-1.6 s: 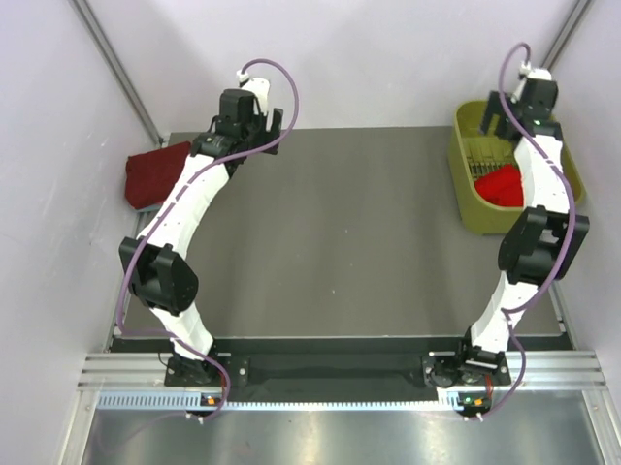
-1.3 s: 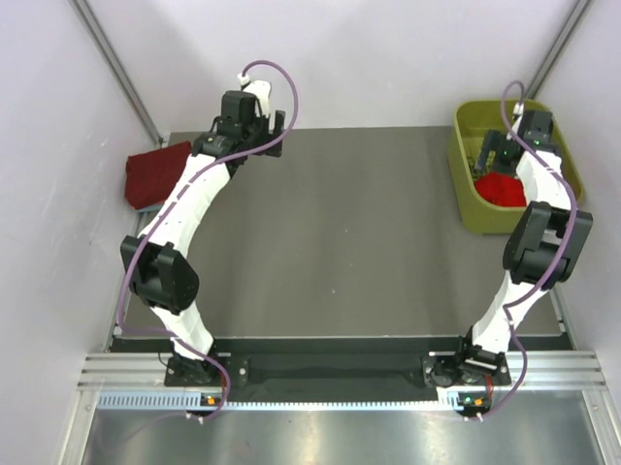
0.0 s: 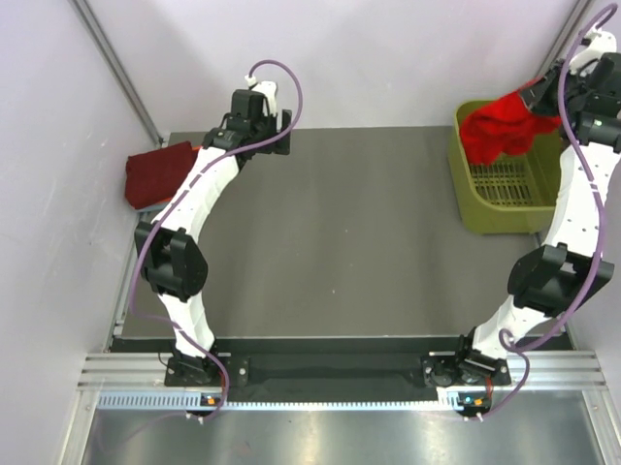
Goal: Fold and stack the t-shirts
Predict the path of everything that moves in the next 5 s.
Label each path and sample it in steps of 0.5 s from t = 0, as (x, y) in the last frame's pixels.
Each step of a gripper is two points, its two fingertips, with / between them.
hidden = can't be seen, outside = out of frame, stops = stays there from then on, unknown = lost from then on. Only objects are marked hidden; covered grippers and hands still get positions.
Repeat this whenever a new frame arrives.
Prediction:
bright red t-shirt: (506, 126) (377, 123) (322, 180) (287, 249) (287, 249) (290, 246) (307, 231) (316, 231) (322, 232) stops
robot's left gripper: (259, 141)/(287, 144) (236, 146)/(267, 145) (227, 147)/(258, 146) (225, 209)/(249, 206) (209, 244)/(227, 234) (227, 232)/(227, 232) (326, 156)/(326, 156) (316, 177)/(334, 180) (245, 202)/(261, 201) (233, 224)/(248, 220) (231, 223)/(246, 218)
robot's right gripper: (522, 92)/(522, 92) (396, 76)/(396, 76) (380, 137)/(405, 129) (336, 204)/(354, 186) (327, 188)/(347, 168) (332, 183)/(354, 163) (398, 130)/(431, 122) (402, 130)/(433, 121) (324, 185)/(343, 180) (300, 190)/(317, 184) (317, 197)/(323, 195)

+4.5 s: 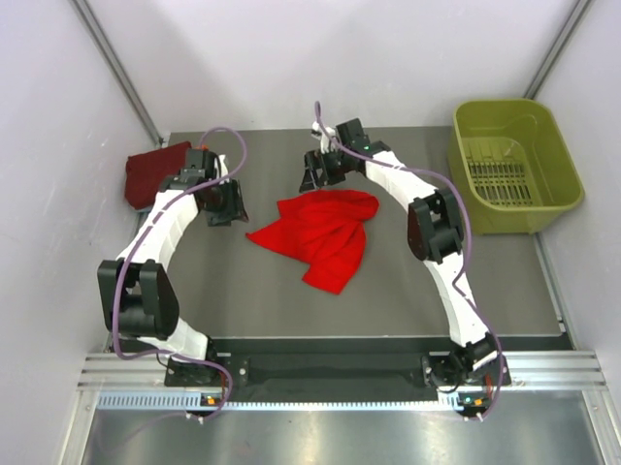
bright red t-shirt: (322, 232) (322, 232) (323, 228) (328, 213) (335, 199) (355, 201) (353, 201) (357, 189) (363, 167) (359, 209) (352, 252)
robot's left gripper: (232, 224)/(247, 220) (231, 223)/(246, 218) (233, 222)/(247, 217) (249, 215)/(262, 207) (272, 198)/(281, 188) (299, 206)/(308, 196) (307, 191)/(313, 185) (308, 183)/(308, 183) (272, 123)/(272, 123) (251, 163)/(251, 163) (273, 203)/(273, 203)
robot's right gripper: (300, 192)/(317, 186) (318, 198)/(323, 196) (327, 187)/(327, 187) (330, 106)/(330, 106) (341, 154)/(341, 154) (377, 150)/(377, 150) (377, 158)/(377, 158) (380, 156)/(380, 156) (414, 128)/(414, 128) (441, 167)/(441, 167) (400, 199)/(400, 199)

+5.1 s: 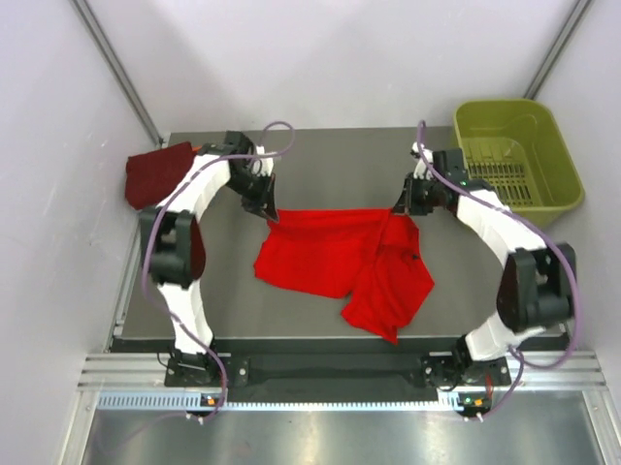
robot's left gripper: (277, 220)/(277, 220) (280, 207)/(280, 207) (279, 203)/(279, 203) (278, 202)/(278, 202) (278, 203)/(278, 203) (277, 202)/(279, 202) (267, 199)/(277, 198) (260, 213)/(269, 211) (266, 218)/(273, 215) (269, 215)/(273, 213) (273, 215)/(275, 214)
robot's right gripper: (395, 211)/(395, 211) (380, 168)/(397, 165) (377, 234)/(388, 232) (373, 249)/(383, 247) (371, 243)/(380, 242) (373, 233)/(373, 233) (374, 190)/(374, 190) (384, 186)/(384, 186) stops

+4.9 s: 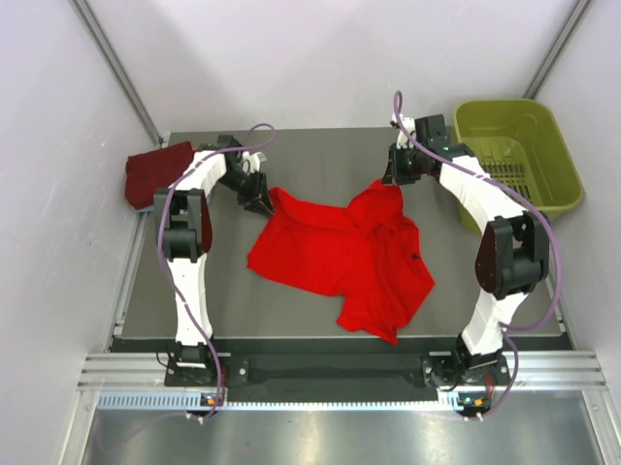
bright red t-shirt: (348, 257) (348, 257) (348, 257) (349, 248) (350, 237) (353, 245) (355, 253) stops
robot's left gripper: (271, 215)/(275, 213) (271, 217)/(278, 215) (274, 217)/(274, 217) (268, 188)/(268, 188) (265, 196)/(265, 196) (280, 192)/(287, 192) (261, 208)/(275, 209) (262, 235)/(275, 234) (281, 248)/(281, 248) (302, 245)/(311, 248) (272, 247)/(281, 246)
robot's right gripper: (383, 183)/(383, 183) (383, 183)/(383, 183) (384, 183)/(384, 183) (392, 171)/(392, 171) (422, 163)/(422, 163) (419, 175)/(419, 175) (418, 175)/(418, 175) (418, 174)/(418, 174) (419, 174)/(419, 174) (416, 169)/(416, 169) (414, 168)/(414, 168)

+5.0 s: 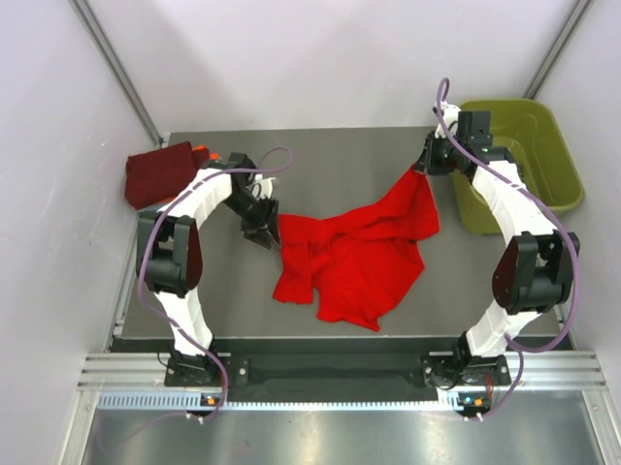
robot's left gripper: (272, 247)/(281, 246) (278, 247)/(285, 245) (279, 242)/(283, 241) (278, 243)/(283, 242) (273, 219)/(273, 219) (331, 212)/(331, 212) (312, 209)/(321, 212) (305, 196)/(314, 198) (322, 204)/(331, 206) (352, 217)/(361, 221) (340, 211)/(349, 214)

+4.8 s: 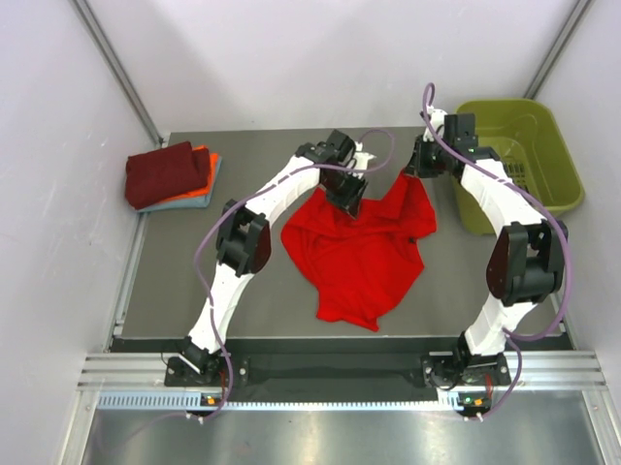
bright red t-shirt: (361, 248) (361, 248) (361, 248) (361, 248) (364, 242) (382, 205) (362, 188) (389, 213) (366, 225) (355, 224) (355, 224)
robot's left gripper: (347, 213)/(356, 217) (321, 204)/(328, 202) (335, 216)/(342, 214) (345, 222)/(351, 219) (345, 216)/(345, 216) (294, 150)/(294, 150) (234, 149)/(234, 149) (231, 179)/(231, 179) (257, 177)/(257, 177) (252, 162)/(265, 165) (233, 173)/(241, 171)
robot's right gripper: (406, 172)/(406, 172) (408, 175)/(408, 175) (408, 175)/(408, 175) (408, 175)/(408, 175) (412, 174)/(412, 174) (462, 112)/(462, 112) (527, 123)/(527, 123) (533, 85)/(533, 85) (432, 124)/(432, 124) (390, 133)/(390, 133) (389, 138)/(389, 138)

